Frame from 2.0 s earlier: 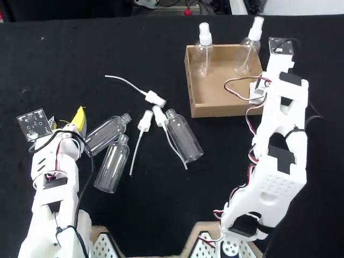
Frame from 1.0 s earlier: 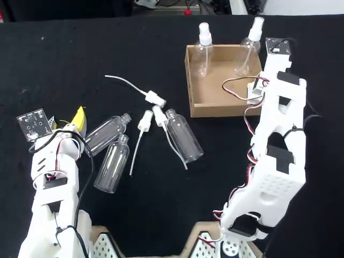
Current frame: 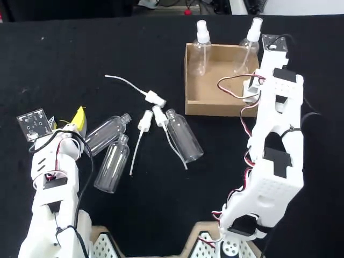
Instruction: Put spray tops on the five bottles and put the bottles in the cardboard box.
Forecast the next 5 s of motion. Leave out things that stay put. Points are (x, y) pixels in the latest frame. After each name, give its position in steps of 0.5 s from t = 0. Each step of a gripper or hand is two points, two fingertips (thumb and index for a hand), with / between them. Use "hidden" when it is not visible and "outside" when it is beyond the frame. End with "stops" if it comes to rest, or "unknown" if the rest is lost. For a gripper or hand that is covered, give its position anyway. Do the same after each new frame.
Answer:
clear open bottle: (184, 137) (184, 137) (184, 137) (184, 137) (184, 137) (184, 137) (186, 139) (189, 142) (195, 155) (210, 170) (208, 176)
white spray top with tube: (166, 131) (166, 131) (166, 131) (166, 131) (166, 131) (166, 131) (164, 131) (160, 132) stops
right gripper: (254, 86)/(263, 87) (253, 86)/(266, 86) (256, 82)/(273, 83) (206, 103)/(227, 97) (166, 119)/(187, 109) (161, 117)/(179, 110) (163, 124)/(180, 116) (167, 132)/(184, 124) (175, 147)/(193, 139) (196, 161)/(215, 154) (200, 163)/(219, 156)

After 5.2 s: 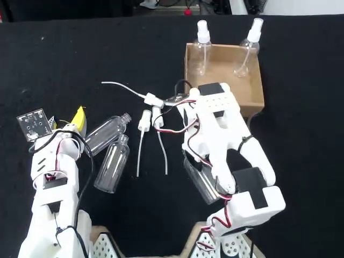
clear open bottle: (202, 177) (207, 176) (207, 176) (207, 176) (205, 176) (205, 176) (198, 157) (205, 126) (203, 127) (201, 128) (199, 128)
left gripper: (55, 118)/(82, 106) (55, 118)/(82, 106) (55, 118)/(82, 106) (55, 118)/(82, 106) (55, 118)/(82, 106) (55, 118)/(82, 106) (55, 118)/(82, 106) (55, 118)/(82, 106) (67, 114)/(95, 106) (78, 109)/(107, 105) (90, 104)/(120, 104)
right gripper: (197, 162)/(216, 155) (189, 157)/(207, 148) (188, 164)/(206, 154) (187, 167)/(206, 157) (187, 168)/(206, 158) (189, 168)/(206, 159) (184, 146)/(203, 138) (185, 124)/(215, 112) (185, 122)/(214, 111) stops

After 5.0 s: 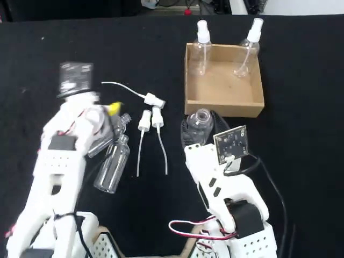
left gripper: (90, 104)/(120, 104) (61, 88)/(85, 93) (22, 81)/(43, 87) (54, 75)/(74, 83) (78, 76)/(95, 86) (95, 81)/(109, 93) (107, 84)/(118, 95) (111, 86)/(121, 95) (113, 89)/(118, 95) (113, 90)/(118, 95) (111, 92)/(115, 96)
human hand: outside outside outside (8, 257)/(49, 255) (24, 257)/(67, 253) (50, 257)/(97, 251) (63, 257)/(112, 248) (70, 257)/(113, 243) (76, 257)/(104, 249) (80, 257)/(101, 255) (83, 257)/(101, 257)

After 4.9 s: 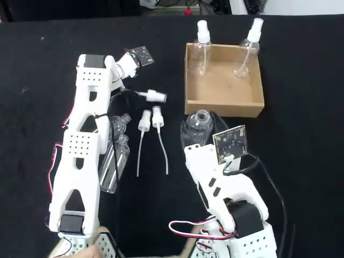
left gripper: (114, 91)/(118, 95) (97, 92)/(104, 102) (96, 90)/(107, 101) (96, 87)/(110, 100) (96, 85)/(113, 99) (90, 86)/(111, 91) (87, 87)/(111, 87) (93, 93)/(116, 97) (97, 93)/(110, 108) (98, 93)/(108, 104) (98, 92)/(106, 101)
human hand: (83, 257)/(101, 257) outside outside outside (26, 257)/(56, 257) outside outside outside outside outside (63, 257)/(83, 257)

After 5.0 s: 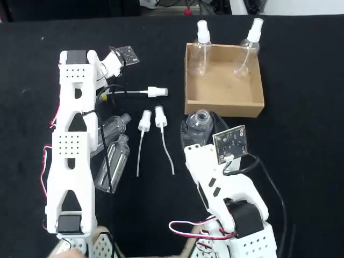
left gripper: (98, 92)/(106, 101) (100, 91)/(107, 100) (94, 92)/(100, 100) (76, 93)/(83, 103) (95, 92)/(105, 111) (104, 91)/(110, 102) (104, 90)/(109, 97) (106, 91)/(111, 101) (106, 92)/(109, 99) (103, 92)/(106, 98) (97, 94)/(101, 100)
human hand: (63, 257)/(83, 257) (64, 257)/(84, 257) outside outside (64, 257)/(94, 257) (64, 257)/(91, 257) (65, 257)/(92, 257) (65, 257)/(91, 257) (64, 257)/(88, 257) (63, 257)/(86, 257) outside

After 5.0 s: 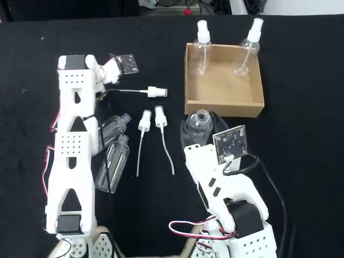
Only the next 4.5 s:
left gripper: (97, 94)/(101, 100) (96, 92)/(101, 102) (95, 90)/(103, 103) (97, 90)/(107, 105) (98, 89)/(111, 106) (99, 89)/(113, 107) (100, 91)/(113, 109) (101, 93)/(114, 111) (102, 95)/(114, 112) (105, 98)/(114, 110)

